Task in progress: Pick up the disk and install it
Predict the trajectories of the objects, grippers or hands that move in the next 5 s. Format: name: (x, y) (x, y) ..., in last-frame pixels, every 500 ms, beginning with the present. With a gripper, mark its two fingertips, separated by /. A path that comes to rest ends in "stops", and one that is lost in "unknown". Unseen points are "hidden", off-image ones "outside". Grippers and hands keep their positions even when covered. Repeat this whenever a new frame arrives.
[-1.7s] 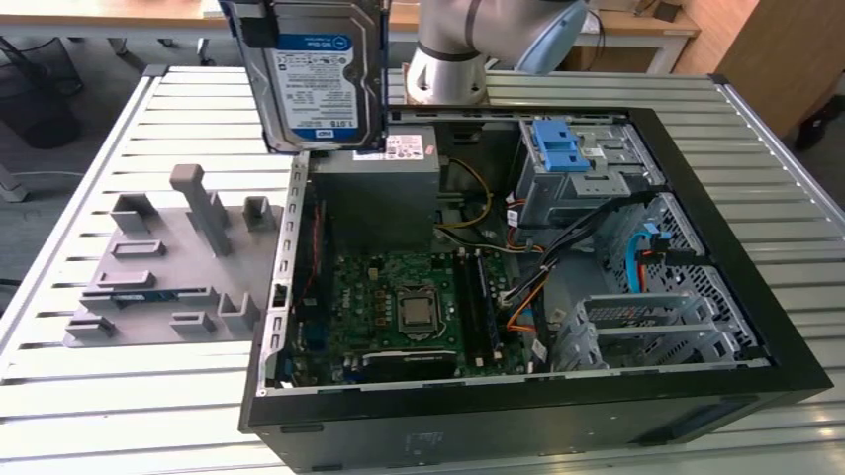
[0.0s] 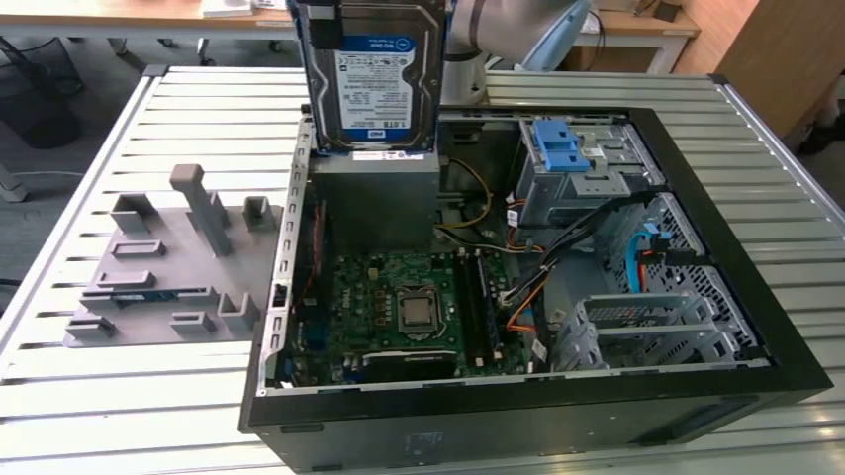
hard disk in blue caddy: (374, 63) (390, 65) (406, 66) (422, 67) (438, 68) (452, 71) (466, 73) (473, 72) (477, 72) stops
gripper: (328, 26)/(325, 45) (344, 26)/(343, 46) (361, 27)/(360, 46) (376, 27)/(376, 46) (391, 27)/(392, 47) (404, 28)/(406, 47) (420, 28)/(422, 48) (432, 29)/(435, 48) stops

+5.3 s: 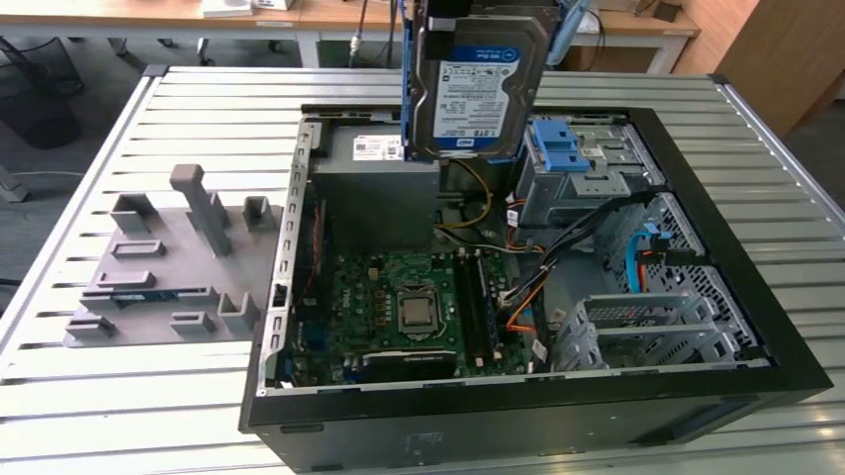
hard disk in blue caddy: (478, 79) (480, 85) (486, 89) (494, 92) (502, 94) (504, 95) (504, 95) (506, 99) (507, 105) (509, 113) (512, 127)
gripper: (431, 35)/(434, 56) (432, 42)/(434, 62) (434, 47)/(436, 69) (445, 50)/(448, 71) (455, 51)/(459, 72) (455, 51)/(459, 72) (455, 51)/(459, 72) (456, 52)/(459, 73) (457, 59)/(461, 82) (459, 69)/(463, 93) (462, 80)/(466, 105)

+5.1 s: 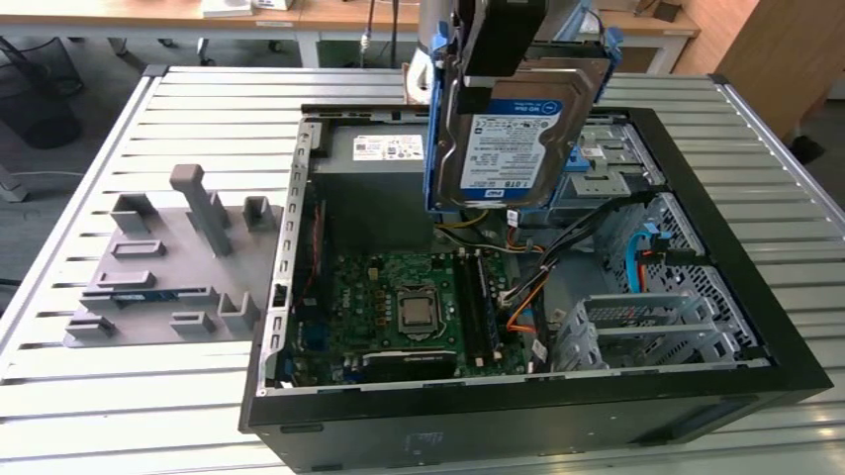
hard disk in blue caddy: (512, 129) (520, 135) (527, 144) (533, 154) (539, 169) (549, 179) (560, 187) (572, 196) (582, 205) (591, 213) (595, 219)
gripper: (462, 83)/(466, 108) (466, 92)/(470, 117) (479, 97)/(484, 123) (482, 110)/(488, 137) (486, 126)/(491, 155) (492, 136)/(499, 165) (514, 140)/(522, 170) (519, 153)/(527, 184) (524, 167)/(532, 199) (539, 172)/(548, 204) (545, 173)/(554, 206)

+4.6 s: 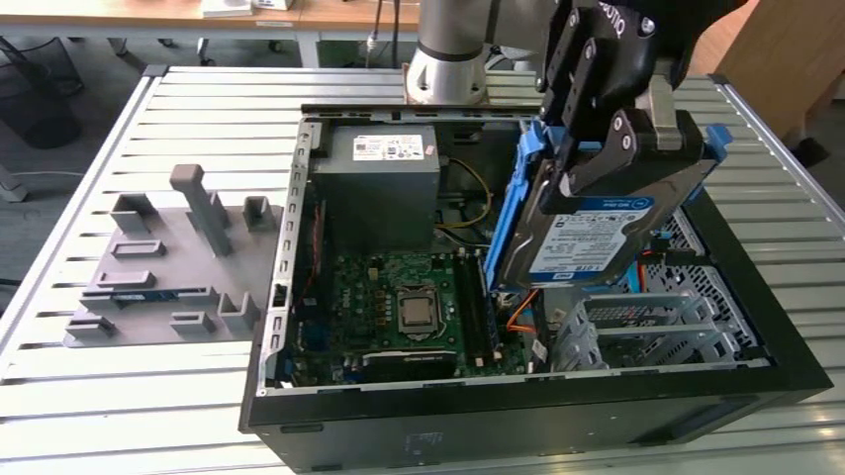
hard disk in blue caddy: (593, 215) (595, 220) (598, 225) (600, 230) (603, 235) (606, 236) (612, 237) (625, 240) (631, 245) (647, 247) (669, 247)
gripper: (542, 172)/(551, 205) (545, 173)/(554, 206) (544, 174)/(554, 206) (548, 186)/(557, 220) (551, 193)/(561, 227) (555, 195)/(566, 229) (561, 195)/(571, 229) (574, 197)/(586, 231) (578, 202)/(590, 236) (599, 204)/(611, 237) (620, 204)/(634, 237)

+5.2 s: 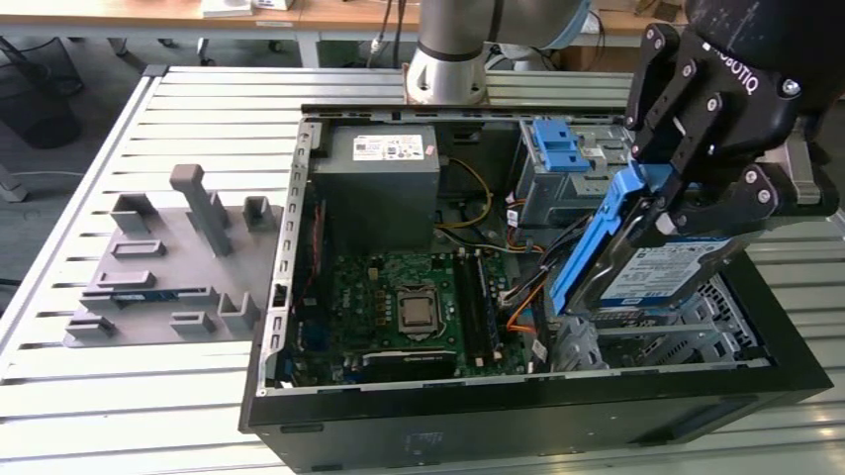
hard disk in blue caddy: (675, 247) (679, 248) (687, 249) (697, 249) (702, 251) (707, 252) (712, 253) (713, 255) stops
gripper: (624, 204)/(639, 238) (626, 204)/(641, 238) (634, 205)/(650, 239) (646, 207)/(662, 240) (653, 209)/(669, 242) (665, 210)/(681, 242) (667, 211)/(683, 244) (667, 213)/(684, 246) (667, 215)/(682, 248) stops

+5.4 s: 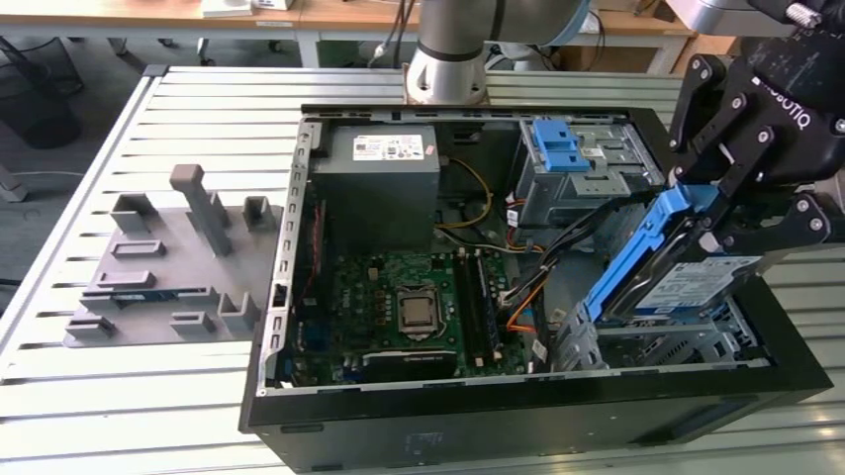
hard disk in blue caddy: (710, 261) (709, 266) (707, 270) (705, 273) (704, 274) (704, 274) (703, 275) (703, 276) stops
gripper: (664, 221)/(680, 253) (662, 224)/(678, 256) (659, 229)/(674, 261) (654, 234)/(669, 266) (654, 235)/(668, 267) (654, 235)/(668, 267) (653, 235)/(668, 267) (653, 236)/(668, 267) (653, 236)/(667, 268) stops

